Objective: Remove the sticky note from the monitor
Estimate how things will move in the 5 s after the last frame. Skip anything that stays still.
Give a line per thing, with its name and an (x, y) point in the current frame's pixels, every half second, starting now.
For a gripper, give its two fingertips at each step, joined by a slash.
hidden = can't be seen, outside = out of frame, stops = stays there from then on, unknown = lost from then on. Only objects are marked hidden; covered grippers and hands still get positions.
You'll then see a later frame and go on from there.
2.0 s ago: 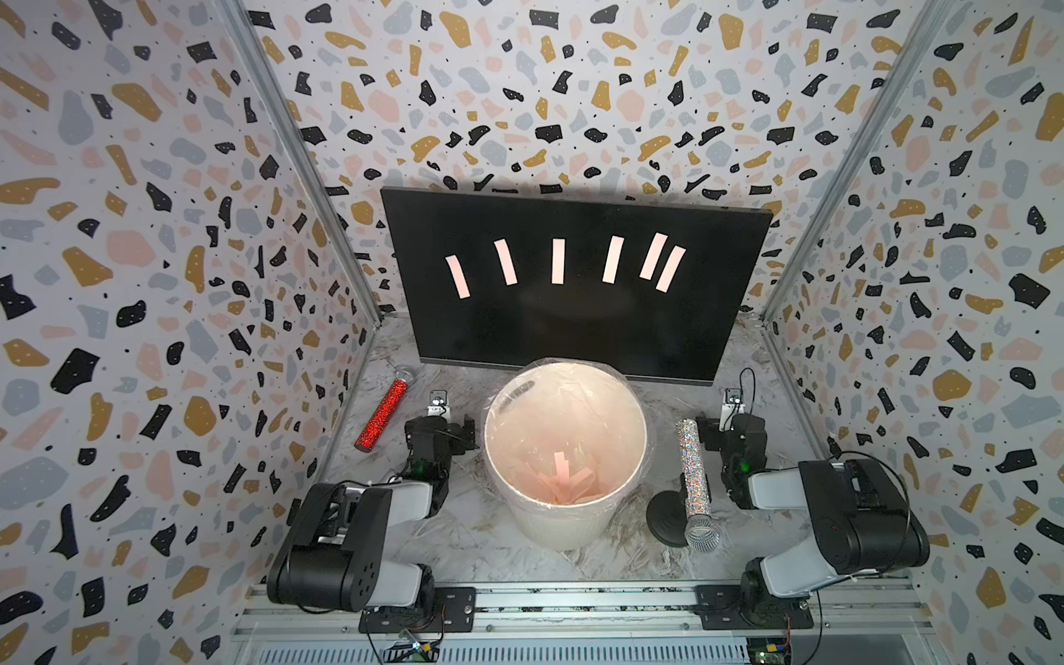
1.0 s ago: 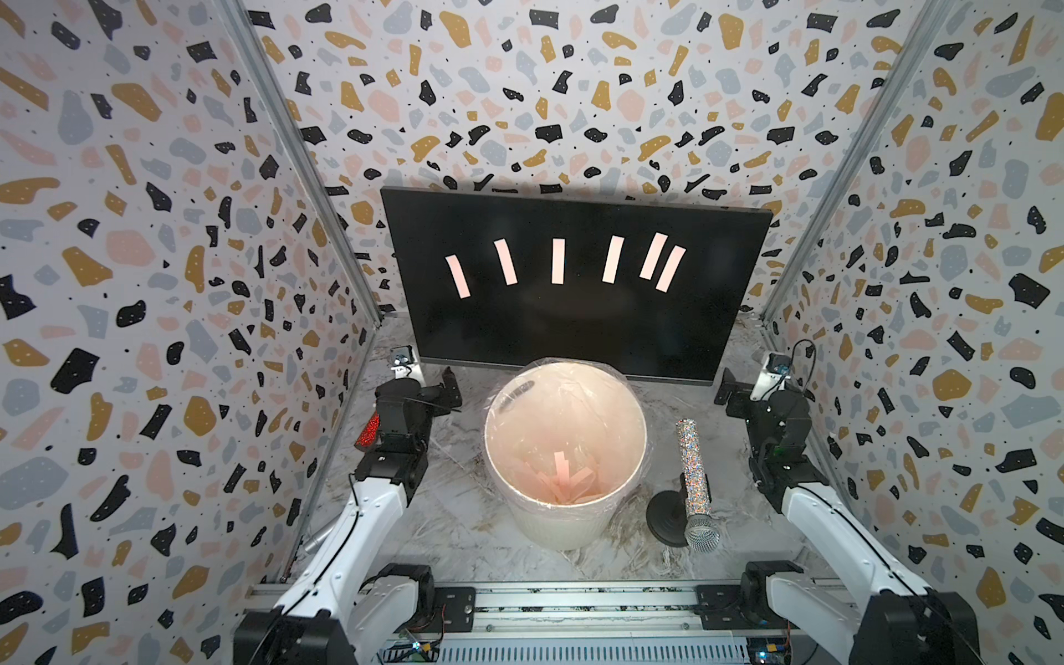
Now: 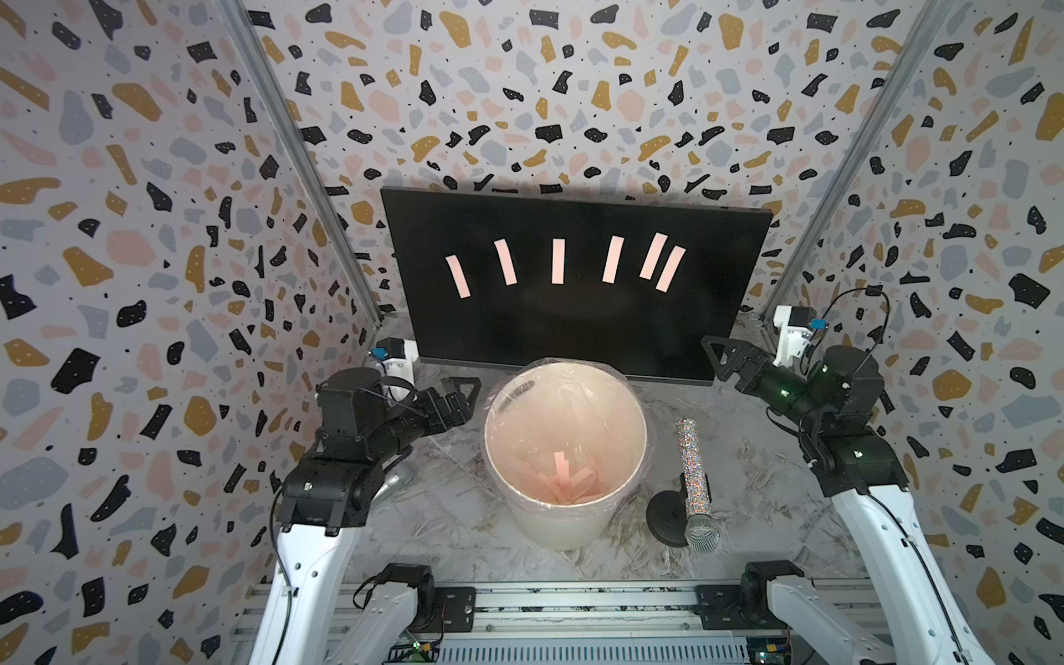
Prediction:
pink sticky note: (670, 269) (670, 269) (670, 269) (670, 268) (670, 268) (670, 268) (670, 268) (674, 274) (662, 307) (626, 362) (594, 405)
left gripper: (481, 379)/(474, 401) (495, 387)/(486, 407) (505, 392)/(494, 411) (508, 395)/(497, 412) (509, 396)/(497, 413) (509, 396)/(497, 414) (509, 396)/(497, 414) (509, 397)/(497, 414) (508, 399)/(498, 415) stops
right gripper: (702, 339)/(711, 362) (687, 312)/(698, 331) (669, 292)/(681, 309) (661, 276)/(671, 293) (660, 273)/(669, 288) (660, 273)/(666, 284) (660, 274)/(664, 280) (665, 282)/(667, 287) (654, 314)/(656, 319) (620, 370)/(622, 375) (590, 414)/(592, 419)

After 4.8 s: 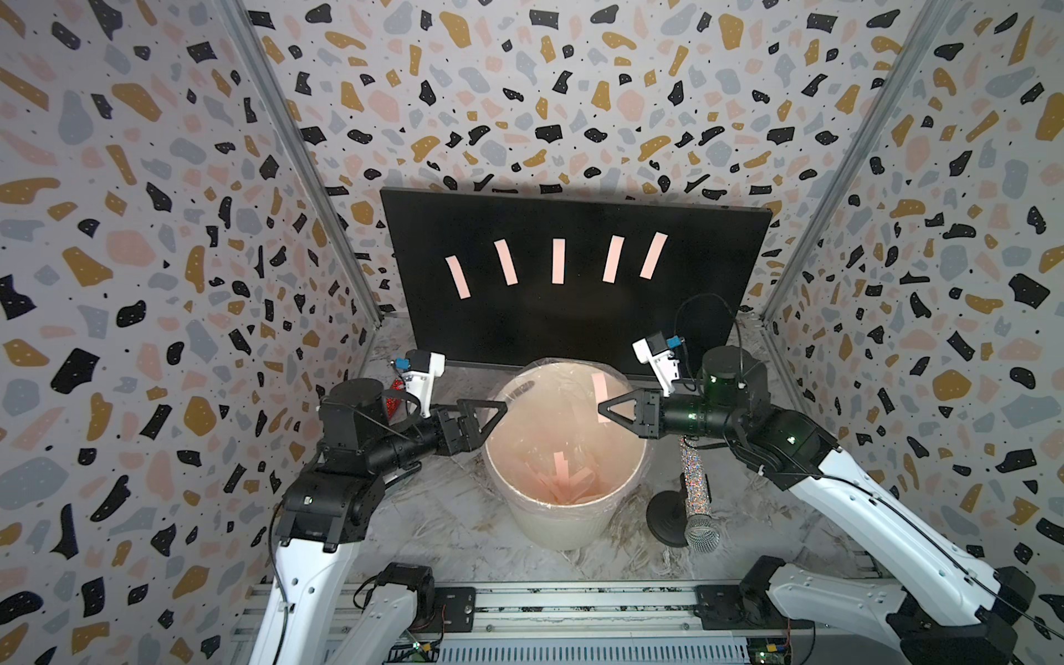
pink sticky note: (602, 396) (583, 420) (574, 435) (576, 457) (578, 480) (579, 481) (582, 484) stops
right gripper: (597, 406)/(598, 411) (581, 427)/(582, 432) (573, 440)/(574, 445) (574, 438)/(580, 448) (586, 411)/(599, 428) (612, 359)/(626, 379) (628, 316)/(636, 335) (633, 293)/(644, 311) (638, 273)/(648, 290) (636, 263)/(646, 280) (636, 260)/(644, 273)

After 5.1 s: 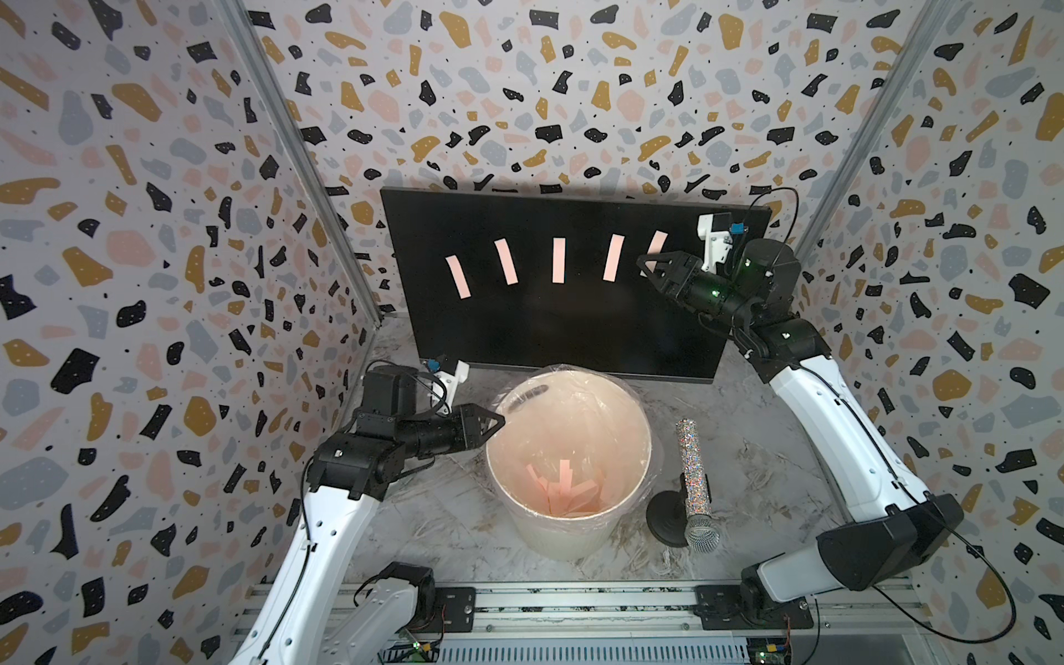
pink sticky note: (653, 254) (653, 254) (653, 254) (652, 258) (651, 272) (653, 294) (625, 347) (595, 407) (579, 445) (580, 488) (580, 494)
right gripper: (637, 259)/(643, 273) (642, 259)/(643, 266) (642, 260)/(643, 266) (641, 265)/(642, 270) (642, 280)/(643, 285) (643, 303)/(645, 308) (619, 357)/(620, 362) (592, 417)/(594, 422) (579, 452)/(583, 457) (574, 455)/(585, 467) (574, 438)/(587, 452)

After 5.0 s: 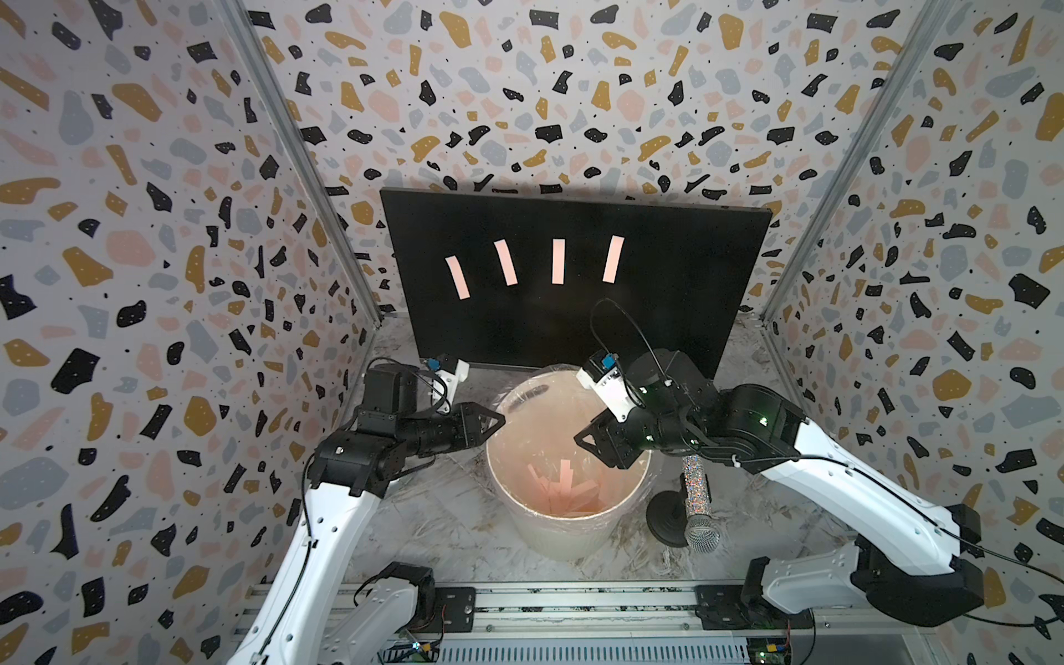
pink sticky note: (614, 259) (614, 259) (614, 259) (614, 259) (614, 259) (614, 259) (614, 258) (612, 258) (612, 258) (609, 268) (618, 289)
right gripper: (574, 437)/(587, 451) (575, 417)/(590, 433) (584, 375)/(599, 393) (595, 332)/(609, 350) (607, 286)/(617, 304) (603, 274)/(612, 290) (600, 265)/(608, 279) (602, 264)/(604, 272) (600, 266)/(602, 271) (602, 276)/(603, 281) (611, 298)/(613, 303)

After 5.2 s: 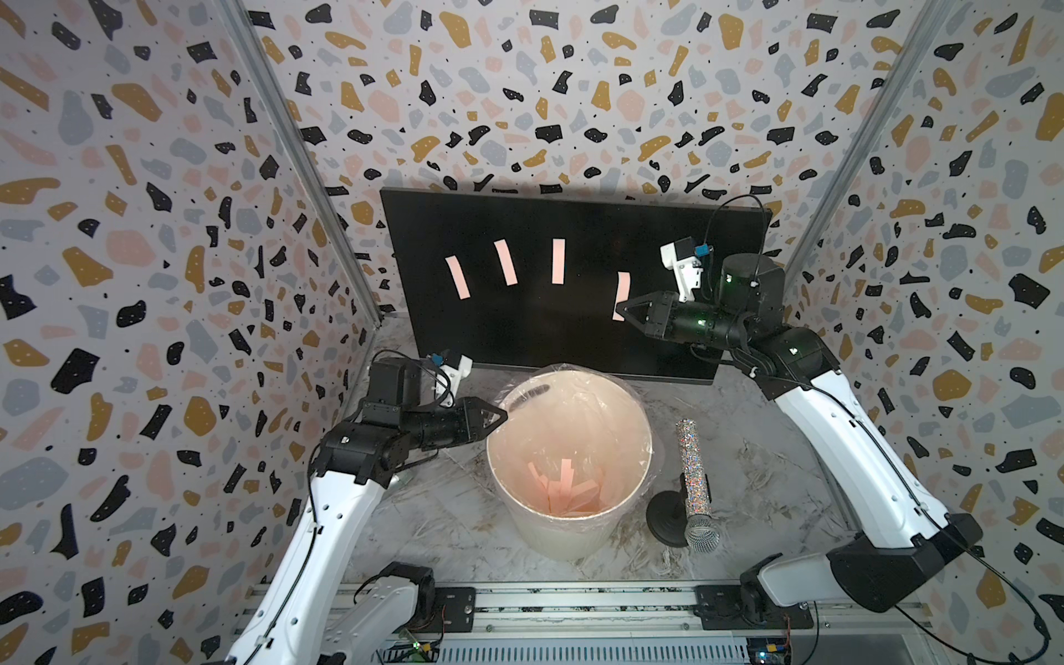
pink sticky note: (622, 296) (611, 325) (595, 367) (587, 406) (569, 494) (569, 497) (569, 497) (569, 497) (569, 497) (569, 497) (570, 514)
left gripper: (509, 412)/(507, 419) (509, 412)/(507, 419) (509, 412)/(507, 419) (509, 412)/(507, 419) (509, 410)/(506, 418) (509, 399)/(501, 411) (501, 379)/(493, 394) (480, 352)/(473, 370) (472, 321)/(464, 341) (477, 306)/(469, 324) (480, 294)/(471, 311)
right gripper: (615, 306)/(617, 311) (605, 335)/(607, 340) (593, 377)/(595, 382) (583, 414)/(585, 419) (581, 422)/(588, 431) (585, 419)/(594, 431) (595, 411)/(605, 424) (620, 411)/(630, 425) (632, 419)/(640, 431) (630, 422)/(635, 429) (630, 421)/(632, 426)

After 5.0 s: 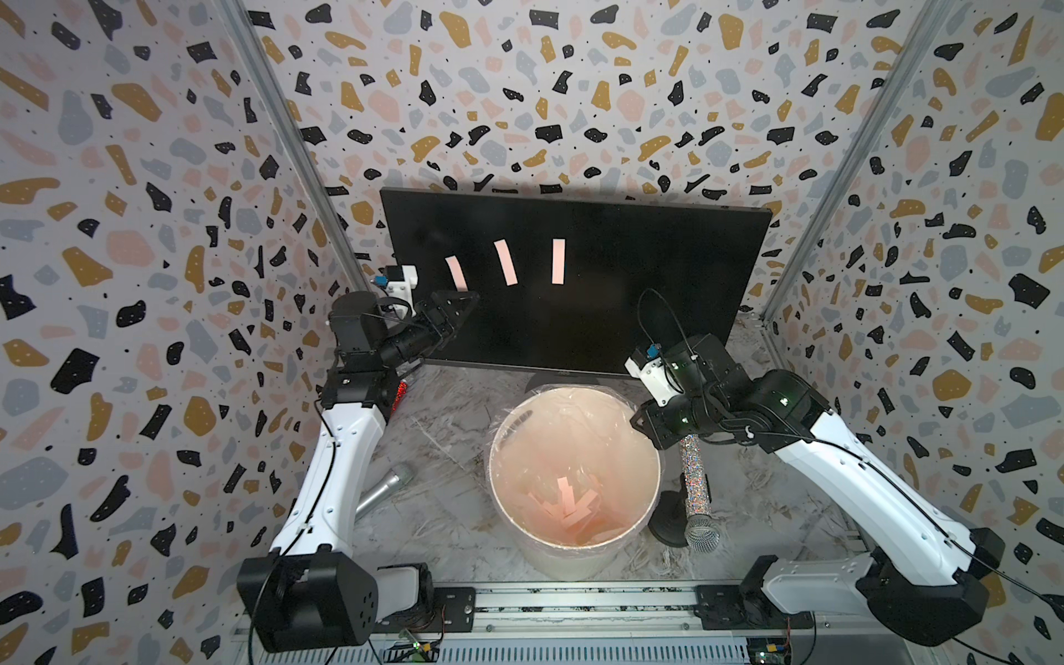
pink sticky note: (457, 276) (457, 276) (457, 276) (457, 276) (457, 275) (457, 274) (457, 284) (479, 301) (522, 332) (540, 378) (550, 412)
left gripper: (481, 294)/(471, 311) (480, 286)/(471, 304) (478, 281)/(470, 297) (476, 279)/(469, 294) (473, 284)/(469, 294) (472, 287)/(470, 294) (474, 297)/(472, 303) (492, 316)/(491, 323) (533, 350)/(531, 357) (547, 399)/(545, 406) (555, 432)/(554, 439)

